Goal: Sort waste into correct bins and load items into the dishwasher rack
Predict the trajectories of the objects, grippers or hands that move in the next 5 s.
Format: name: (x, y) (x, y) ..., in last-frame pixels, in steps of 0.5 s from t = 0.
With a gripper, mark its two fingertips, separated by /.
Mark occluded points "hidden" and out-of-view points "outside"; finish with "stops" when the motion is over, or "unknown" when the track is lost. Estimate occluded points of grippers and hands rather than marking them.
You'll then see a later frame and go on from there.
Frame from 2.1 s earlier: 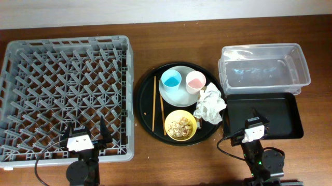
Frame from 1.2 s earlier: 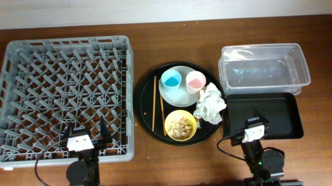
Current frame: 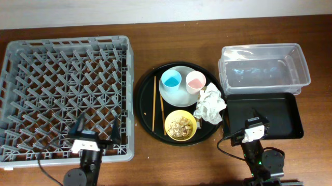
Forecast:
wooden chopstick: (154, 104) (154, 104) (154, 104) (154, 104) (154, 104) (154, 104) (154, 104) (154, 104) (154, 104) (154, 104) (149, 99)
blue cup: (171, 81) (171, 81) (171, 81) (171, 81) (171, 81) (167, 80) (168, 79) (169, 77) stops
robot's left gripper: (84, 113)/(113, 116) (85, 103)/(119, 120) (91, 52)/(118, 55) (133, 98)/(137, 97) (150, 96)/(159, 97) (153, 104)/(158, 104) (154, 105)/(156, 105) (151, 97)/(164, 97) (150, 98)/(159, 97) (151, 103)/(158, 102) (154, 104)/(154, 104)

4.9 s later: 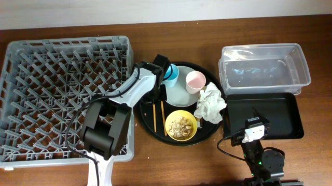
wooden chopstick: (154, 104) (134, 85) (123, 92) (121, 96) stops
wooden chopstick: (162, 108) (163, 108) (163, 108) (163, 108) (163, 108) (163, 108) (163, 108) (157, 102) (145, 96) (131, 94) (123, 92)
robot's left gripper: (154, 104)/(154, 104) (139, 81)/(139, 81) (118, 89)/(118, 89) (114, 94)/(122, 94) (137, 86)/(160, 84) (159, 104)/(165, 104) (160, 107)/(164, 107) (161, 109)/(161, 109) (122, 82)/(122, 82) (120, 93)/(122, 93) (114, 92)/(124, 92)

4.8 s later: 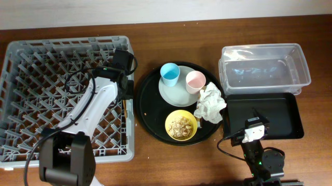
yellow bowl: (181, 125) (181, 125) (181, 125) (181, 125) (181, 125) (182, 124) (183, 123) (187, 121) (202, 118) (243, 107) (253, 107)
food scraps: (180, 128) (180, 128) (180, 128) (180, 128) (180, 128) (181, 127) (182, 125) (183, 125) hidden (248, 111) (257, 114)
robot's left gripper: (115, 93)/(124, 94) (112, 86)/(140, 86) stops
robot's right gripper: (224, 116)/(251, 109) (224, 116)/(251, 109) (230, 123)/(260, 110) (227, 94)/(256, 86) (181, 118)/(192, 114) (162, 133)/(176, 125) (164, 134)/(169, 131) (173, 133)/(173, 133) (188, 121)/(188, 121) (234, 102)/(234, 102) (259, 99)/(259, 99)

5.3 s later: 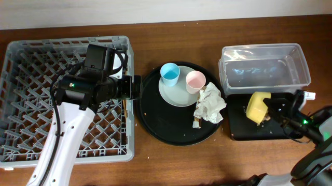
yellow bowl: (258, 107) (264, 108) (266, 106) (259, 100) (180, 123) (157, 129) (159, 127) (158, 127) (161, 119) stops
food scraps: (262, 116) (267, 124) (267, 123) stops
robot's right gripper: (264, 100)/(264, 100) (275, 101)/(275, 101) (278, 98)/(278, 98) (254, 87)/(254, 87) (168, 124)/(169, 123) (164, 126)/(164, 126) (172, 124)/(172, 124) (151, 150)/(151, 150) (163, 138)/(163, 138) (189, 112)/(214, 108) (195, 104)/(219, 102)

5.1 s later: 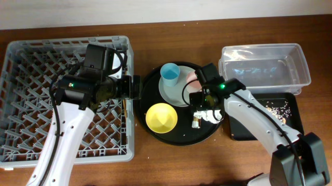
crumpled white napkin: (210, 104) (210, 104) (213, 104) hidden hidden (265, 74) (266, 72) stops
brown and gold wrapper: (199, 108) (199, 108) (204, 110) (213, 92) (232, 77) (245, 66) (246, 64) (247, 63) (247, 63) (247, 63) hidden
robot's right gripper: (195, 105)/(219, 102) (194, 109)/(217, 107) (201, 116)/(214, 115) (212, 98)/(212, 98) (256, 68)/(256, 68) (245, 59)/(262, 67) (192, 83)/(206, 75) (187, 86)/(195, 81) (189, 89)/(192, 87) (190, 88)/(191, 88) (203, 69)/(203, 69)

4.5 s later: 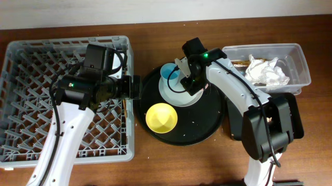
pink cup: (198, 84) (198, 81) (198, 78) (198, 76) (193, 78) (189, 81) (186, 84) (181, 83) (155, 76) (125, 65) (114, 57)
robot's left gripper: (113, 86)/(141, 87) (113, 86)/(141, 87) (125, 83)/(151, 85) (172, 78)/(175, 100) (178, 79)/(179, 101) (181, 82)/(182, 97) (181, 82)/(182, 97) (180, 81)/(180, 96) (149, 73)/(156, 82) (101, 67)/(117, 68) (104, 60)/(119, 60)
robot's right gripper: (190, 89)/(191, 88) (200, 71)/(200, 71) (236, 74)/(236, 74) (202, 83)/(202, 83) (191, 89)/(191, 89) (191, 91)/(191, 82) (206, 77)/(206, 77) (190, 99)/(190, 99) (208, 87)/(214, 78) (226, 84)/(244, 71) (227, 85)/(246, 72)

